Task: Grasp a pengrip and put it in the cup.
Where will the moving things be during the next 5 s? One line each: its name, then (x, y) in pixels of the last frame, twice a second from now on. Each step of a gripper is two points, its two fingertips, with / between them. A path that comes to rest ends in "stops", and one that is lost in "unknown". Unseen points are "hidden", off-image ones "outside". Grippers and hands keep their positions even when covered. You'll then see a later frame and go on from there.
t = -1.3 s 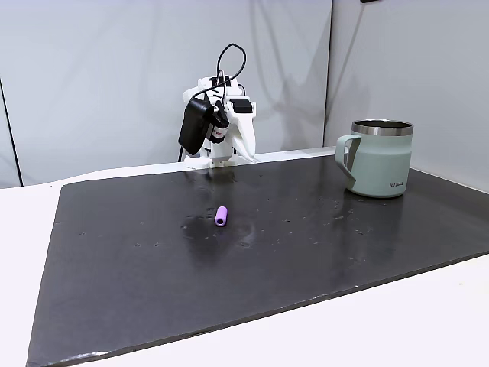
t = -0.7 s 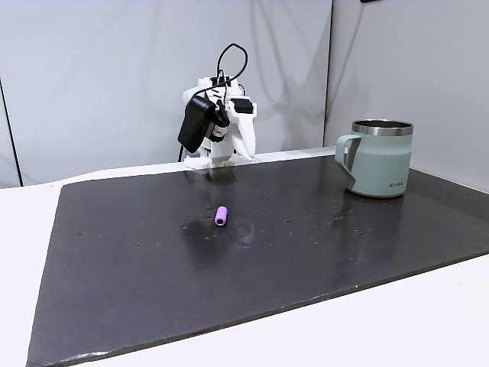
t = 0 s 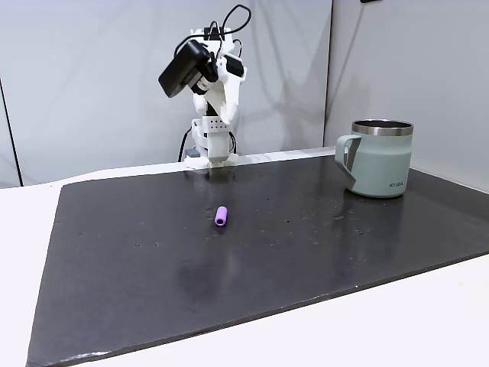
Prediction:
purple pen grip: (221, 216) (221, 216) (221, 216) (221, 216) (221, 216) (218, 216) (214, 216) (220, 193) (259, 139) (319, 101) (371, 88)
white robot gripper: (228, 124)/(231, 122) (218, 116)/(222, 113) (206, 142)/(230, 138) (198, 176)/(227, 174) (193, 209)/(223, 208) (198, 218)/(222, 217) (206, 220)/(222, 220) (215, 196)/(225, 195) (254, 141)/(264, 139) (314, 103)/(323, 99) (366, 90)/(375, 85)

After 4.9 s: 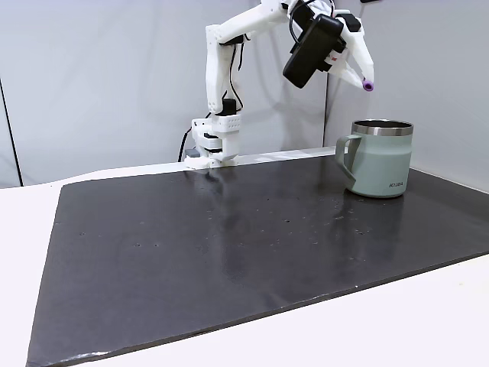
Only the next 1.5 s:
purple pen grip: (368, 85) (384, 99) hidden hidden
white robot gripper: (363, 87)/(372, 82) (380, 101)/(389, 96) (384, 102)/(401, 90) (388, 102)/(410, 85)

